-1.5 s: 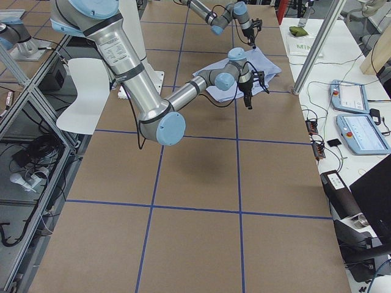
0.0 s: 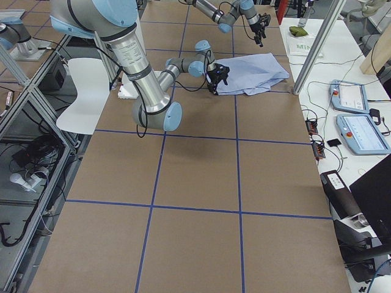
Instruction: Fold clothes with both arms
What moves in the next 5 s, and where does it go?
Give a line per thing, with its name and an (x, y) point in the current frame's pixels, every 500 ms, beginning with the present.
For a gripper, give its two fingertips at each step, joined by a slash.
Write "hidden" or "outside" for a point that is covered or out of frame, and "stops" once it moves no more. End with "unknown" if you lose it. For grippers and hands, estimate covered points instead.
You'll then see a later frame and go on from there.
robot's left gripper: (265, 39)/(262, 47) (263, 41)/(260, 49) (262, 42)/(259, 50) (262, 42)/(259, 51) (262, 43)/(259, 50) (252, 49)/(250, 55) (220, 56)/(218, 58) (199, 63)/(199, 65) (194, 68)/(195, 70) (191, 71)/(192, 73) (190, 72)/(191, 74)
robot's right gripper: (226, 86)/(218, 95) (223, 87)/(215, 95) (222, 89)/(214, 96) (220, 92)/(217, 94) (219, 88)/(219, 89) (215, 86)/(215, 86) stops

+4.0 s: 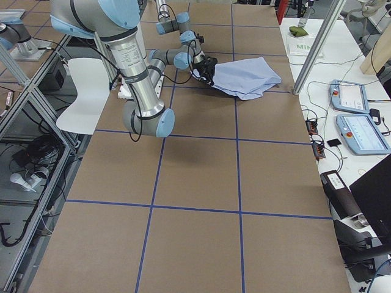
light blue shirt: (241, 77) (241, 77) (241, 77) (241, 77) (241, 77) (240, 77) (238, 78) (229, 80) (216, 83) (206, 86) (211, 87)
robot's left gripper: (194, 68)/(195, 70) (191, 71)/(192, 73) (190, 72)/(191, 74) (190, 73)/(190, 74) (191, 73)/(191, 74) (192, 73)/(193, 74) (193, 73)/(193, 73) (187, 62)/(187, 62) (179, 42)/(179, 42) (193, 48)/(193, 48) (214, 59)/(214, 59)
robot's right gripper: (213, 85)/(213, 85) (213, 84)/(213, 84) (213, 84)/(213, 84) (213, 84)/(213, 84) (213, 84)/(213, 85) (213, 85)/(213, 85) (212, 85)/(212, 85) (194, 80)/(194, 81) (178, 71)/(177, 71) (192, 72)/(191, 73) (216, 82)/(216, 82)

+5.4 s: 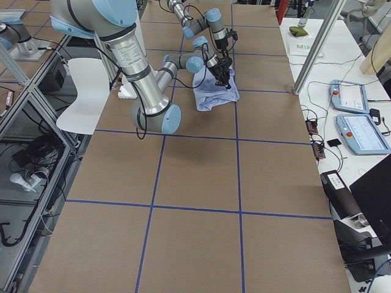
light blue shirt: (215, 88) (221, 87) stops
robot's left gripper: (229, 66)/(229, 66) (236, 67)/(236, 67) (238, 63)/(238, 65) (236, 40)/(232, 46) (234, 18)/(228, 25) (230, 14)/(224, 20) (227, 4)/(223, 9) outside outside outside outside
robot's right gripper: (230, 88)/(230, 89) (239, 92)/(239, 92) (246, 84)/(243, 90) (253, 82)/(251, 92) (250, 115)/(256, 128) (226, 163)/(234, 182) (204, 184)/(205, 206) (208, 184)/(208, 205) stops

